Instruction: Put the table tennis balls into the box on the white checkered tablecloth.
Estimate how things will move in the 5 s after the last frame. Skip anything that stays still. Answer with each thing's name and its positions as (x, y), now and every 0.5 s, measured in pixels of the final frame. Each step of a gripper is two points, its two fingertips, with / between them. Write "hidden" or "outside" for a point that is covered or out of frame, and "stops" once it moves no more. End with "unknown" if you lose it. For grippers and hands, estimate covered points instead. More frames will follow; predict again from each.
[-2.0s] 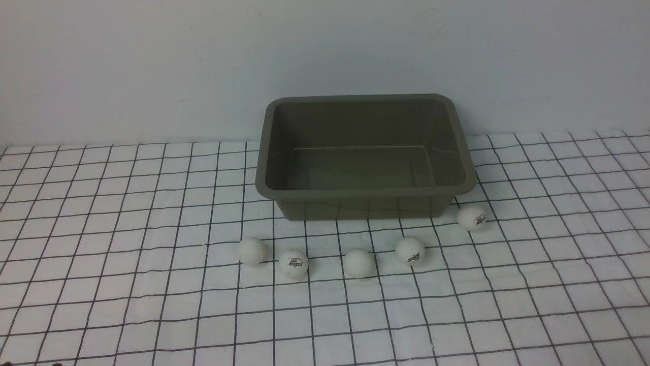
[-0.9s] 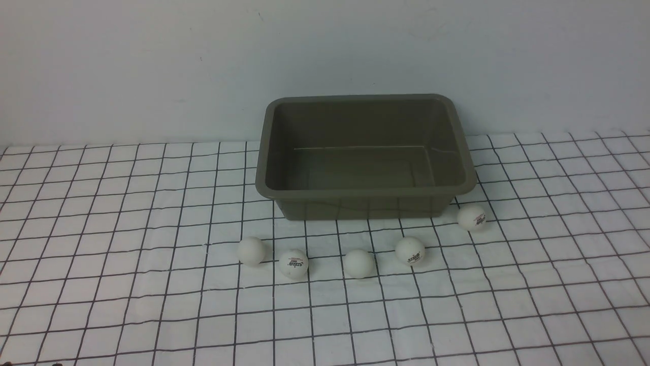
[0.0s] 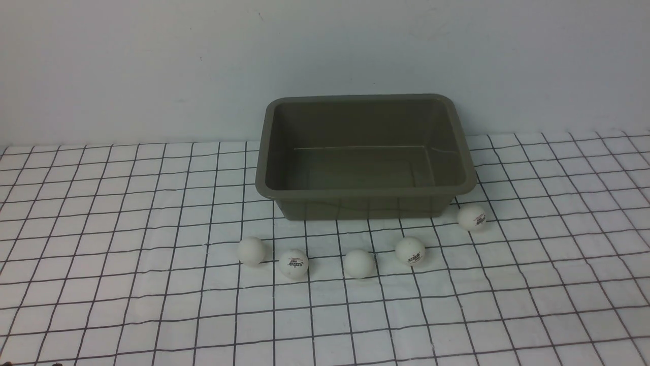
robot's left gripper: outside outside outside outside (11, 329)/(38, 319) (75, 312)/(109, 324) (119, 309)/(156, 334) stops
robot's right gripper: outside outside outside outside outside outside (620, 273)/outside (545, 227)/(574, 217) (514, 183)/(536, 172) (488, 222)/(504, 209) (463, 210)/(480, 196)

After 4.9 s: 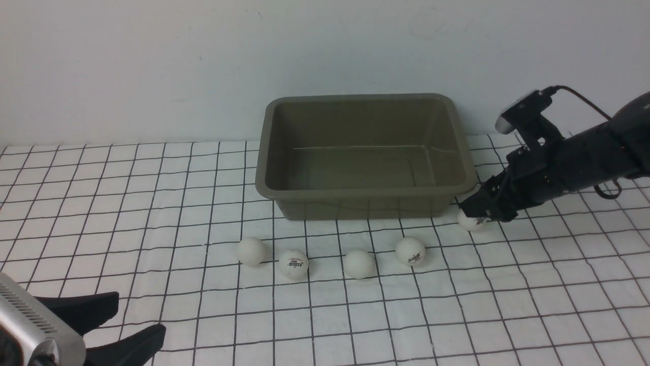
white table tennis ball with logo: (472, 217) hidden hidden hidden (419, 174) (419, 160) (415, 146) stops
robot's right gripper: (466, 209)/(483, 195) (463, 225)/(480, 211) (468, 216)/(483, 206) (461, 145)/(478, 135) (419, 141)/(442, 127) (518, 126)/(552, 111) (422, 237)/(456, 228) (402, 249)/(434, 242) (399, 236)/(431, 229) (397, 253)/(428, 246) (419, 256)/(439, 244)

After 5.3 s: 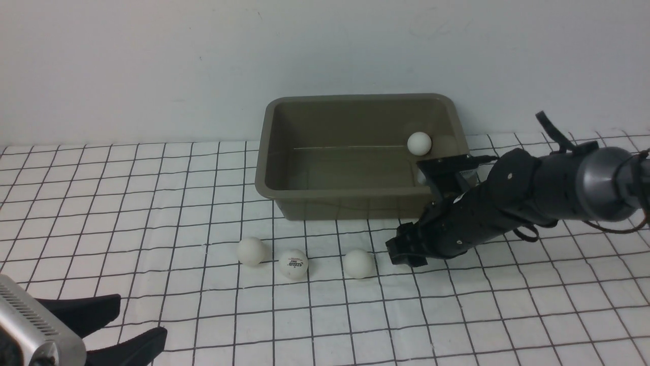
white table tennis ball with logo: hidden hidden hidden (378, 181) (365, 183) (353, 181) (345, 180) (339, 180) stops
white table tennis ball: (359, 264) (359, 264) (359, 264) (359, 264) (359, 264) (359, 264) (359, 264) (359, 264) (360, 265) (370, 186) (388, 181)
robot's right gripper: (423, 193)/(445, 181) (375, 146)/(395, 134) (416, 115)/(444, 95) (433, 169)/(459, 153) (373, 238)/(405, 223) (354, 249)/(387, 236) (343, 261)/(374, 248) (342, 265)/(372, 252) (347, 265)/(367, 257) (365, 216)/(385, 201) (380, 156)/(400, 143)

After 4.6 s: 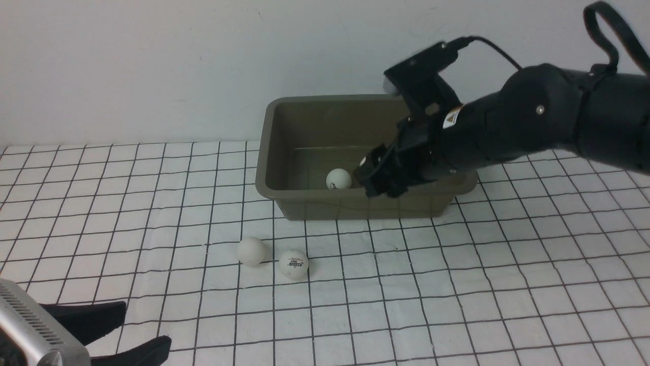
white table tennis ball with logo: (338, 180) (338, 180) (338, 180) (338, 180) (338, 180) (338, 180) (338, 180) (338, 180) (338, 180) (340, 179) (361, 165)
white table tennis ball: (373, 167) (392, 184) (387, 172) (381, 160) (376, 148) (384, 147) (389, 147) (386, 147) stops
white table tennis ball: (252, 251) (252, 251) (252, 251) (252, 251) (252, 251) (252, 251) (252, 251) hidden (286, 148) (322, 179) (318, 169)
robot's left gripper: (127, 316)/(162, 346) (128, 316)/(162, 346) (128, 316)/(162, 346) (148, 293)/(180, 316) (185, 229)/(211, 235) (207, 222)/(229, 228) (238, 234)/(259, 245) (242, 220)/(260, 229) (291, 134)/(307, 144) (251, 128)/(276, 139) (163, 136)/(191, 143)
robot's right gripper: (363, 179)/(385, 164) (379, 151)/(407, 134) (535, 38)/(581, 12) outside outside outside stops

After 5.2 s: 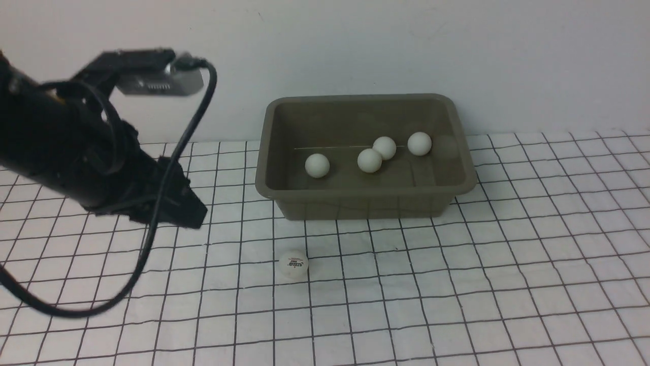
white table tennis ball: (317, 165) (333, 167) (353, 182) (368, 190) (368, 178) (364, 178) (361, 179) stops
white table tennis ball with logo: (294, 264) (294, 264) hidden hidden (341, 218) (339, 197) (337, 176) (334, 156) hidden hidden hidden
robot's left gripper: (166, 195)/(193, 201) (287, 241)/(310, 250) (289, 248)/(319, 260) (286, 268)/(306, 276) (330, 225)/(350, 236) (312, 130)/(334, 145) (243, 79)/(272, 92) (218, 106)/(244, 117) (218, 115)/(243, 126) (283, 126)/(304, 140) (385, 95)/(397, 124)

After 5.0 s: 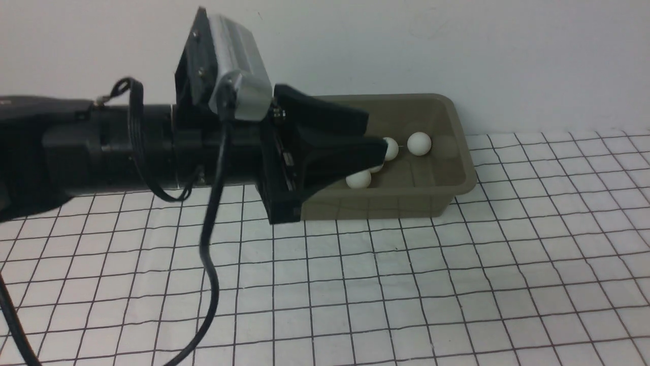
robot's left gripper: (385, 95)/(397, 124) outside (26, 104)/(65, 116) outside/(30, 264) outside outside outside outside outside stops

